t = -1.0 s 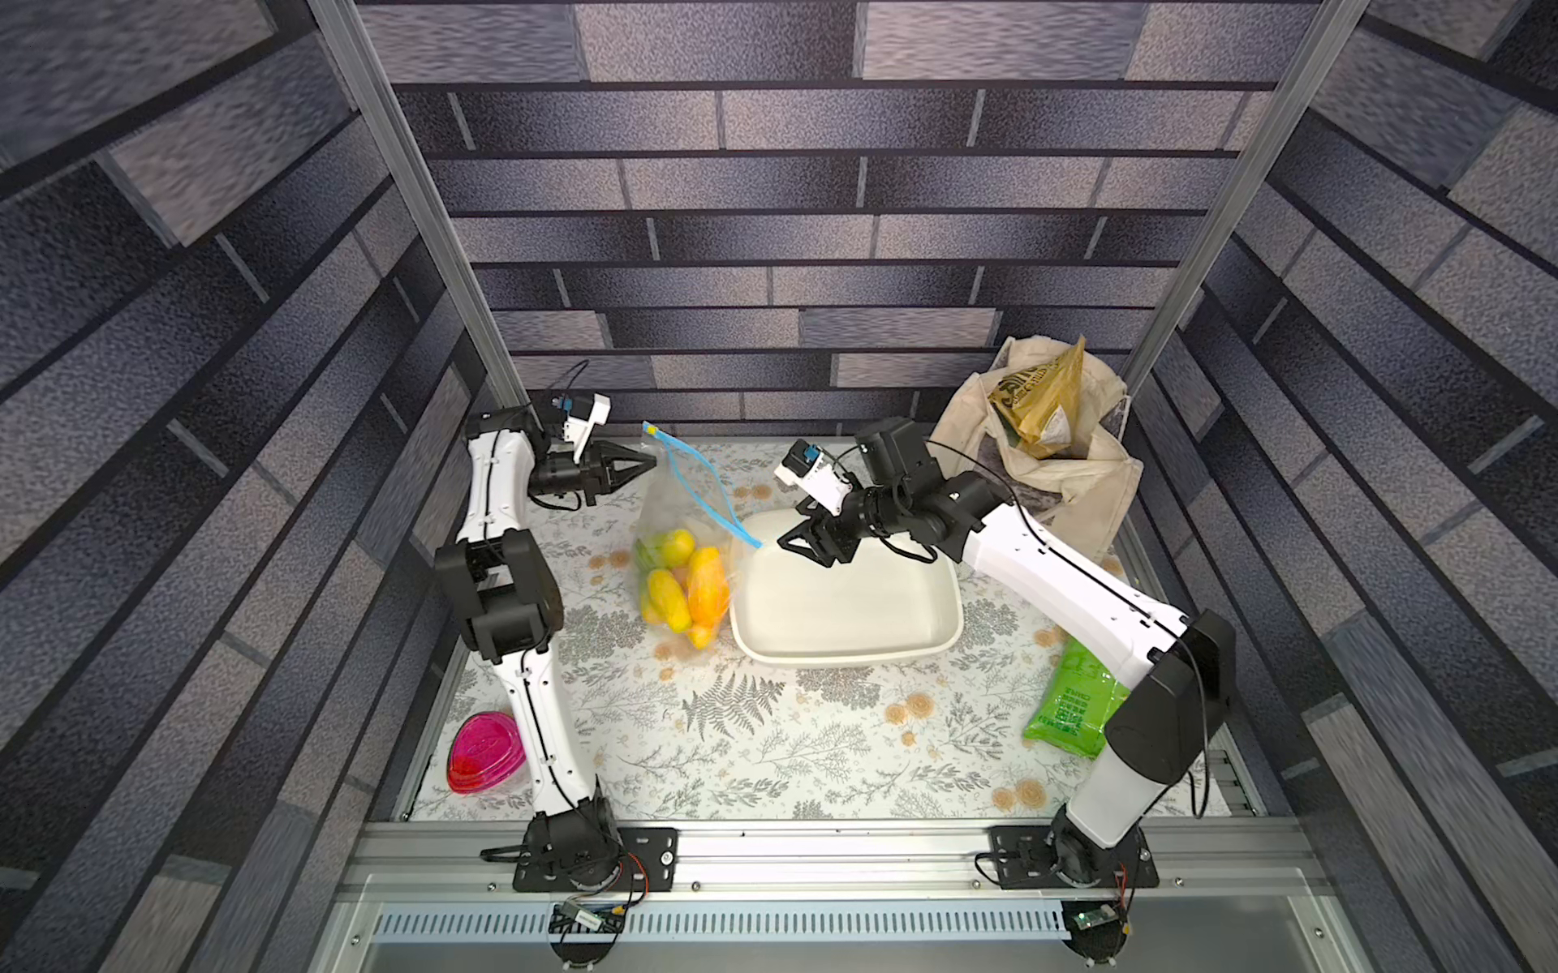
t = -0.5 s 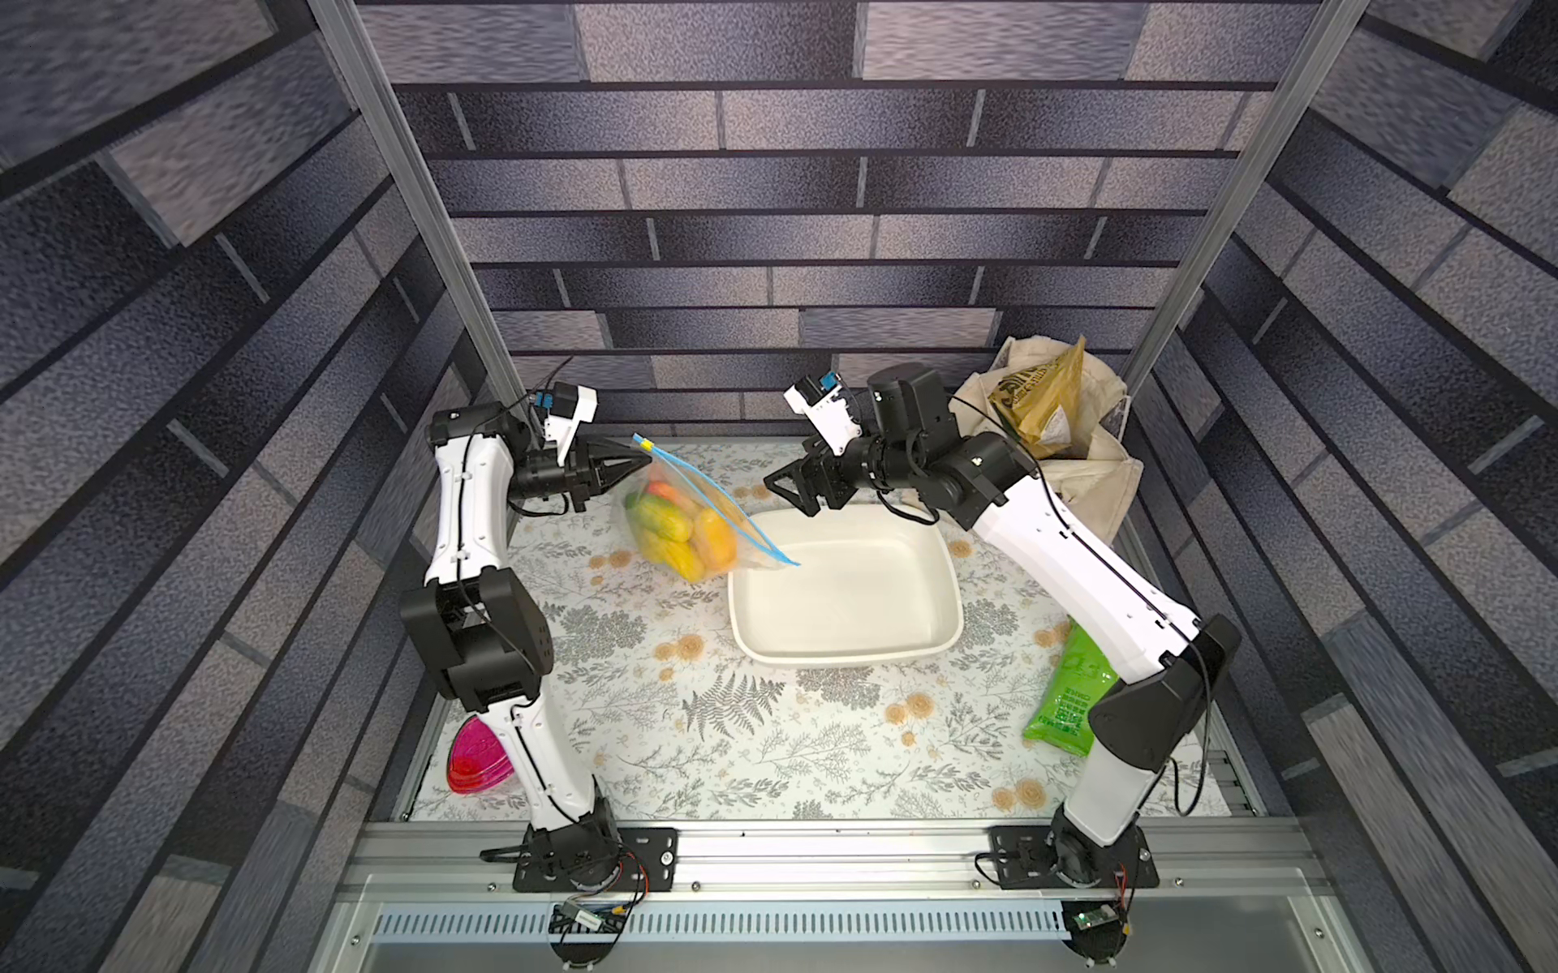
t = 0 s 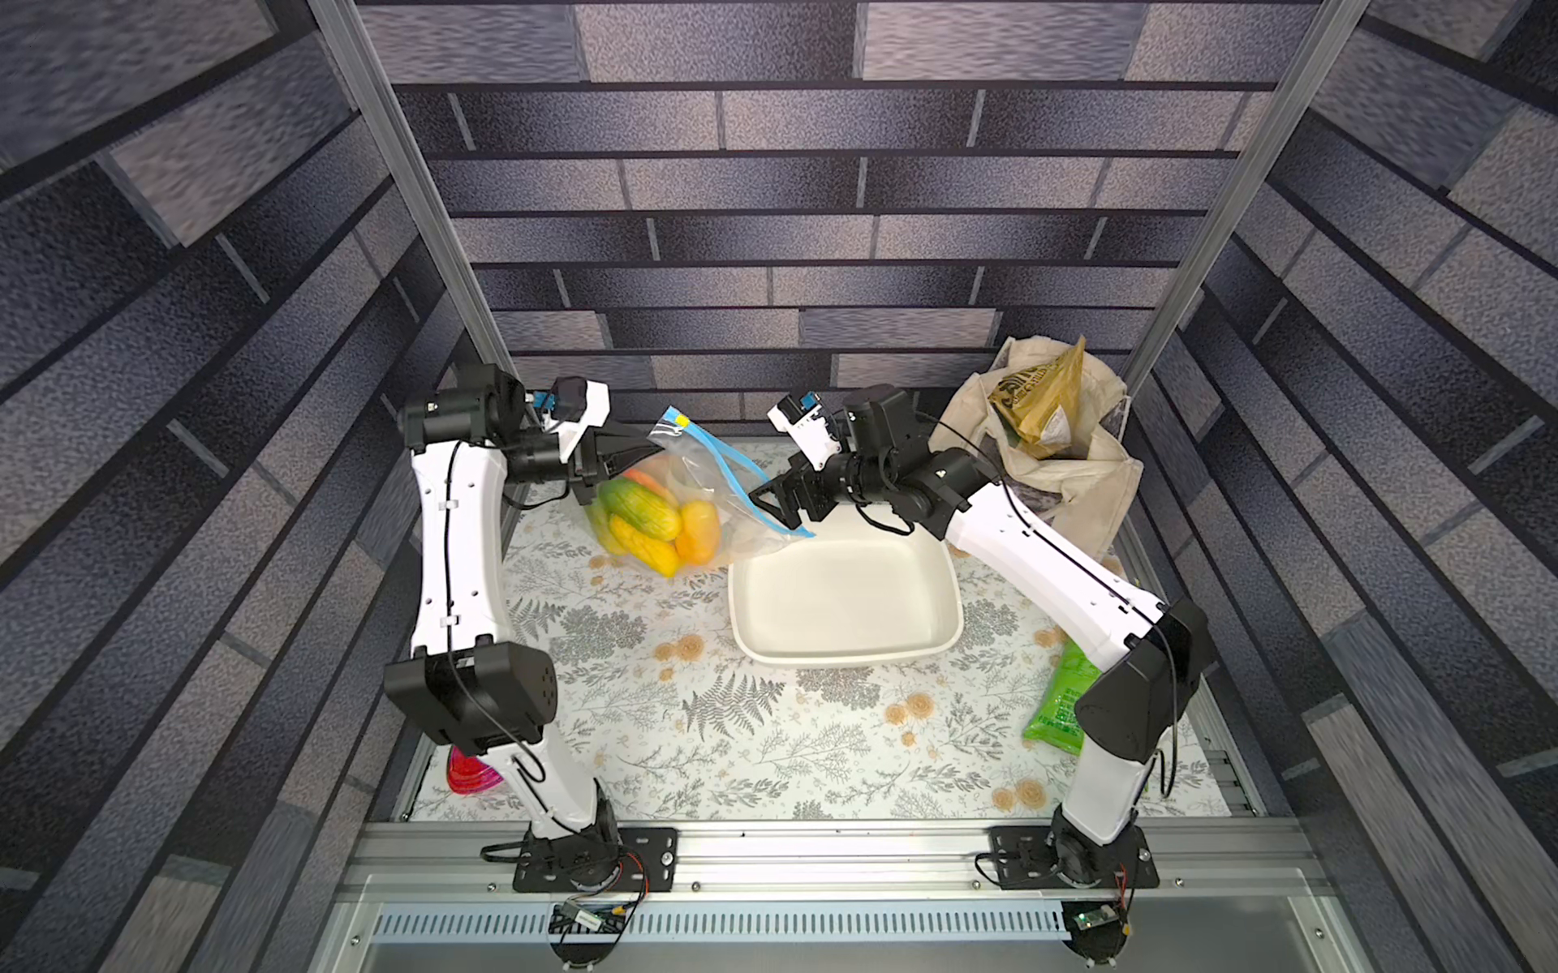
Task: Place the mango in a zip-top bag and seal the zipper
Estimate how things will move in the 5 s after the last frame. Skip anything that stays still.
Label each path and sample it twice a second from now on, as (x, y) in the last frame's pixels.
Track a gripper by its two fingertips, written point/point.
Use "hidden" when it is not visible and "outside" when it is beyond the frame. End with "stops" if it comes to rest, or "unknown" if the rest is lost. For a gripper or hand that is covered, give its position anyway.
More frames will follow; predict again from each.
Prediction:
clear zip-top bag with blue zipper containing mangoes: (674, 506) (672, 553) (669, 601) stops
robot's left gripper: (665, 440)/(665, 441) (660, 488)/(661, 489) (688, 524)/(689, 542) (677, 451)/(685, 525) (703, 511)/(733, 578) (585, 485)/(650, 481) (622, 521)/(672, 542) (652, 538)/(676, 551) (678, 538)/(680, 539) stops
robot's right gripper: (750, 498)/(788, 464) (747, 509)/(781, 470) (750, 516)/(788, 473) (762, 540)/(801, 496) (760, 528)/(799, 482) (761, 533)/(800, 486) (750, 534)/(783, 486) (721, 534)/(740, 492) (697, 527)/(703, 497) (686, 531)/(687, 502) (682, 525)/(681, 512)

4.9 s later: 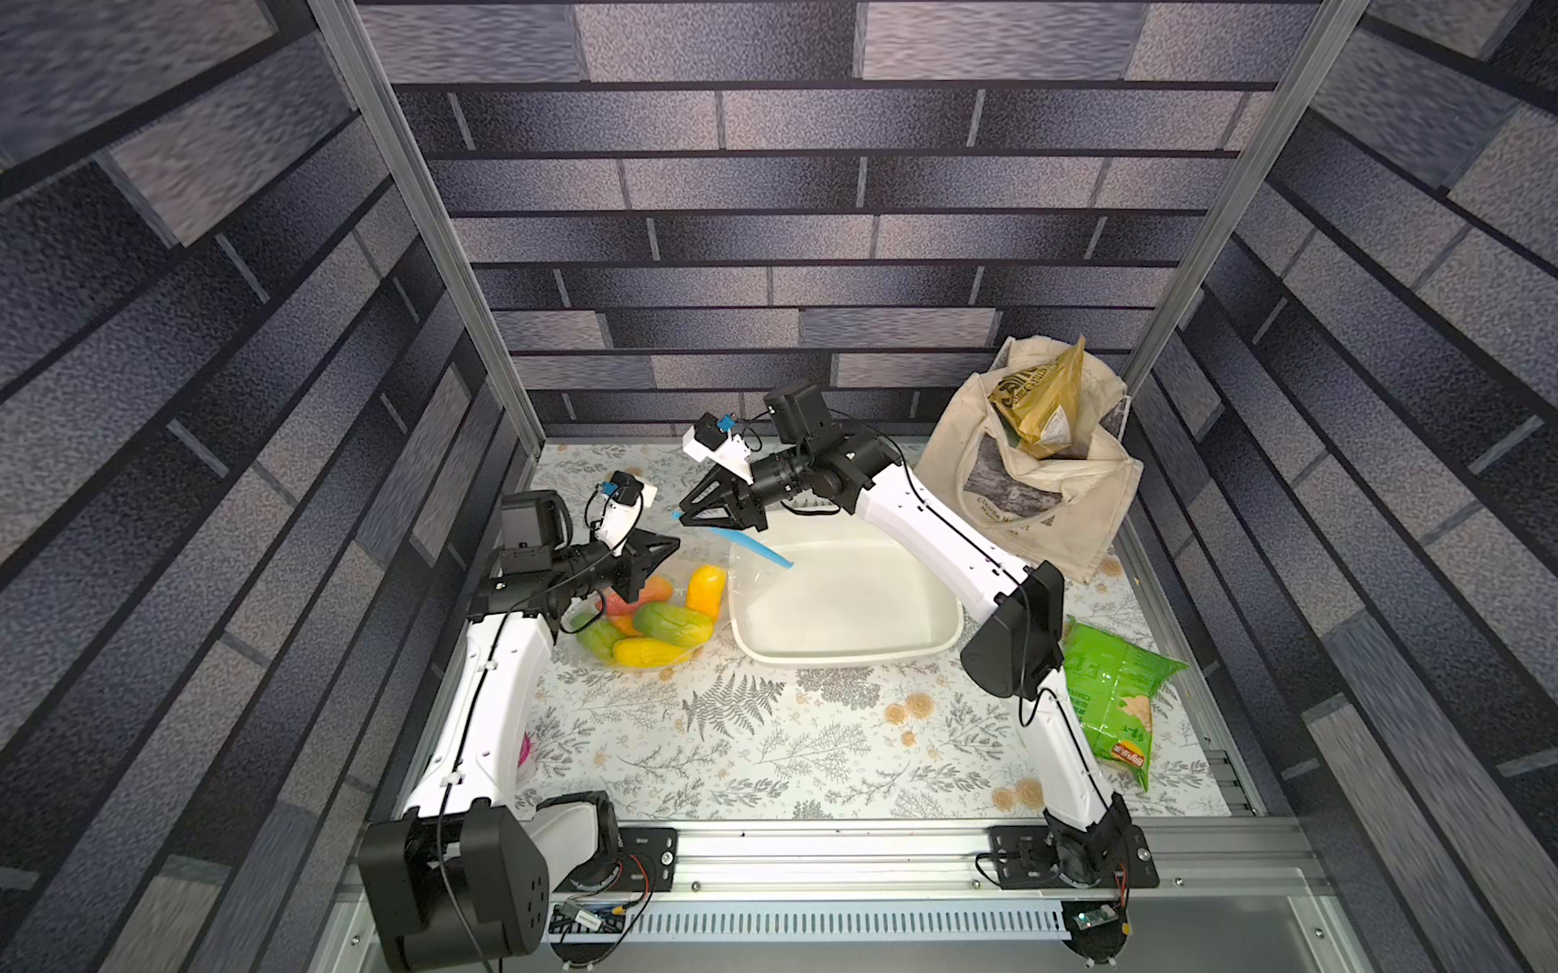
clear zip-top bag with blue zipper containing mangoes: (669, 596) (669, 596) (669, 596) (669, 596) (669, 596) (669, 595) (661, 586) (653, 569) (656, 569) (662, 585) (670, 594)
robot's left gripper: (679, 543)/(680, 543) (677, 541)/(684, 547) (628, 499)/(662, 522) (660, 502)/(673, 512) (676, 512)/(678, 514) (678, 512)/(679, 512) (655, 492)/(655, 492) (597, 457)/(598, 457) (597, 455)/(598, 455) (632, 458)/(678, 466) (514, 603)/(569, 569)
robot's right gripper: (681, 523)/(681, 511) (680, 523)/(680, 519) (681, 529)/(681, 525) (683, 524)/(683, 520) (683, 524)/(683, 520) (684, 524)/(684, 520) (688, 521)/(689, 516) (731, 549)/(732, 544) (757, 550)/(758, 546) (750, 532)/(779, 494) (967, 507)/(1032, 507)

